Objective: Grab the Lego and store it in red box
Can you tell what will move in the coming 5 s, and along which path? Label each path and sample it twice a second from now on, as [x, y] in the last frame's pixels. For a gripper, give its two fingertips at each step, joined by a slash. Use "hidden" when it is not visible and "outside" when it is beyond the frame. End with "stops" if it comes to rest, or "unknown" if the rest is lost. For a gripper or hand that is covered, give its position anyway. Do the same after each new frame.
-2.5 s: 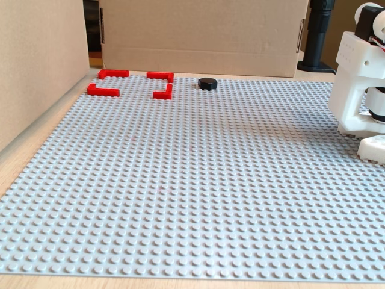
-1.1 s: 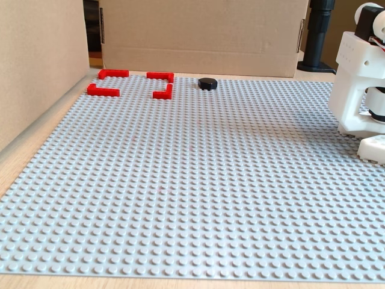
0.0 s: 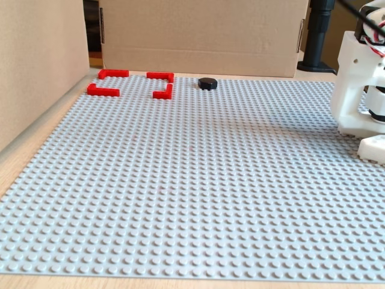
white robot gripper: outside outside [221, 45]/[233, 42] [213, 54]/[224, 50] [205, 70]/[215, 64] [205, 80]/[214, 74] [204, 86]/[211, 80] [202, 88]/[209, 82] [203, 92]/[210, 84] outside outside

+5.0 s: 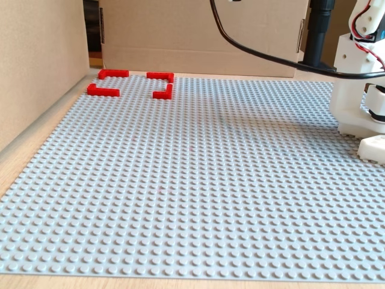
black Lego piece: hidden hidden [168, 29] [140, 57] [135, 55] [136, 66] [146, 78] [153, 85] stops
white robot gripper: outside outside [163, 35]/[172, 30] [134, 62]/[145, 57] [128, 60]/[139, 55] [129, 48]/[142, 43] [131, 29]/[140, 25] [133, 16]/[138, 14] outside outside outside

